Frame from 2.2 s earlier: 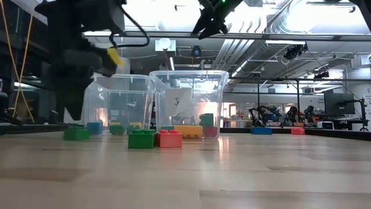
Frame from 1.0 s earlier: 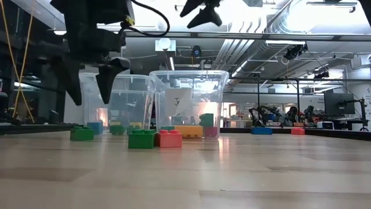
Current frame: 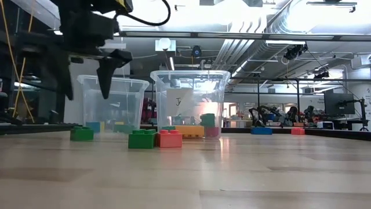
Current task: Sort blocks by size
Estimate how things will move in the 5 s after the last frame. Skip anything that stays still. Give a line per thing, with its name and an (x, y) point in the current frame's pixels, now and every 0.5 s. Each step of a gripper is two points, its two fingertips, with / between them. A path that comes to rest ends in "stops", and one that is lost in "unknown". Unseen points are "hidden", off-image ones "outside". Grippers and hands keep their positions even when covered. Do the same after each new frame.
small green block: (82, 134) (82, 134) (82, 134) (104, 108) (142, 64) (167, 39) (138, 87) (116, 125) (118, 128) stops
robot's left gripper: (104, 99)/(73, 99) (101, 115)/(69, 123) (101, 134)/(70, 142) (84, 139)/(72, 141) (138, 64)/(132, 64) (173, 29)/(174, 29) (121, 65)/(124, 66) (117, 65)/(126, 66) (150, 20)/(153, 1) (136, 70)/(136, 56) (150, 110)/(151, 109)
robot's right gripper: outside outside outside outside outside outside outside outside outside (223, 9)/(229, 15) (223, 11)/(228, 16)

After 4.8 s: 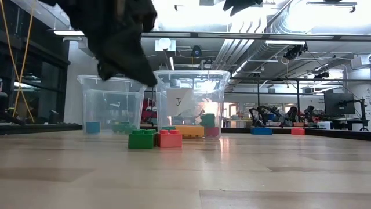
long green block: (142, 139) (142, 139) (99, 137) (99, 137) (99, 137) (99, 137) (105, 121) (109, 92) (110, 61) (114, 128) (114, 128)
robot's left gripper: (154, 85)/(154, 84) (145, 127)/(145, 127) (91, 121)/(91, 121) (104, 82)/(106, 80) (107, 104)/(125, 90) (94, 130)/(117, 124) (85, 143)/(98, 143) (137, 25)/(139, 20) (105, 64)/(110, 63) (114, 58)/(120, 56) (116, 94)/(123, 94)

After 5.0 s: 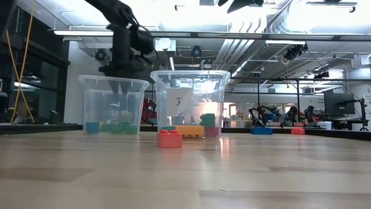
small green block: (118, 128) (118, 128) (122, 128) (125, 128) stops
long green block: (114, 128) (114, 128) (117, 128) (120, 128) (121, 128) (121, 127) (121, 127) (139, 77) (178, 46) (198, 84) (197, 128)
robot's left gripper: (116, 94)/(123, 94) (101, 111)/(110, 114) (100, 126)/(112, 128) (110, 116)/(113, 116) (111, 118)/(118, 119) (105, 128)/(118, 131) (112, 129)/(116, 130) (136, 73)/(140, 71) (193, 36)/(196, 31) (196, 41)/(206, 29) (164, 23)/(168, 0)
robot's right gripper: (219, 7)/(226, 14) (219, 6)/(226, 14) (219, 6)/(226, 14) (219, 6)/(226, 14) (219, 6)/(226, 14) (219, 6)/(226, 14) (219, 6)/(226, 14) (218, 5)/(225, 12) outside/(230, 4) outside/(232, 2) (260, 8)/(265, 20)

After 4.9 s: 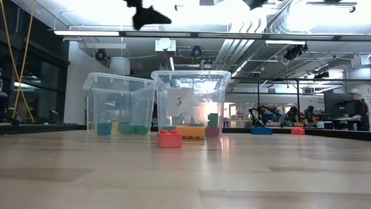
small green block: (127, 128) (127, 128) (127, 128) (127, 128) (127, 128) (127, 128) (127, 128) (123, 128) (118, 128) (118, 128) (108, 128)
clear plastic bin: (119, 104) (119, 104) (119, 104) (119, 104) (119, 104) (119, 104) (119, 104) (119, 104) (119, 104) (119, 104) (111, 104)
small yellow block: hidden hidden hidden hidden (289, 60) (224, 52) (159, 54) (134, 88) (129, 127) (129, 127) (123, 127)
robot's left gripper: (172, 22)/(176, 1) (146, 16)/outside (144, 20)/(149, 2) (144, 20)/(149, 3) outside outside outside outside outside (128, 61)/(131, 59) (99, 85)/(99, 85)
robot's right gripper: (243, 1)/(249, 12) outside outside outside outside (199, 31)/(204, 40) (143, 47)/(148, 54) (131, 47)/(142, 61) (197, 44)/(203, 46) (253, 64)/(255, 64) (277, 85)/(277, 85)

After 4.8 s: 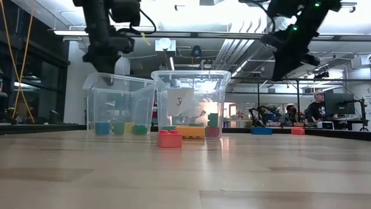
small green block: (118, 128) (92, 128) (85, 128) stops
clear plastic bin: (119, 104) (99, 103) (94, 103) stops
small yellow block: (129, 127) (114, 127) (110, 127) stops
small green block: hidden hidden hidden hidden hidden hidden hidden hidden (54, 66) (95, 61) (102, 93)
robot's left gripper: (110, 85)/(110, 85) (67, 82)/(67, 82) (77, 63)/(77, 63) (105, 25)/(105, 25) outside outside outside outside (95, 49)/(96, 48) (96, 64)/(100, 64) (106, 37)/(115, 20)
robot's right gripper: (273, 81)/(273, 82) (273, 84)/(273, 84) (262, 73)/(262, 73) (254, 61)/(256, 63) (255, 62)/(257, 66) (258, 65)/(260, 69) (260, 68)/(263, 71) (260, 68)/(263, 71) (260, 68)/(263, 72) (260, 69)/(263, 72) (262, 70)/(266, 73)

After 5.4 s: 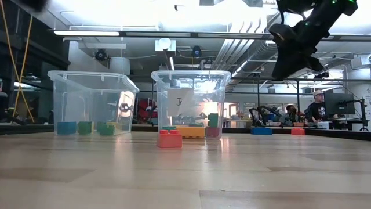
long blue block: hidden hidden hidden hidden hidden hidden (193, 49) (197, 79) (202, 109) (203, 121) (203, 121)
robot's left gripper: outside outside outside outside outside (46, 39)/(52, 38) (190, 52)/(193, 50) (189, 79)/(196, 78) (174, 19)/(179, 5) outside outside
robot's right gripper: (273, 78)/(276, 81) (273, 78)/(276, 81) (274, 78)/(277, 81) (274, 79)/(277, 81) (274, 79)/(277, 81) (268, 75)/(271, 77) (242, 44)/(244, 49) (236, 26)/(238, 31) (233, 24)/(236, 28) (252, 97)/(255, 96) (260, 115)/(260, 114)

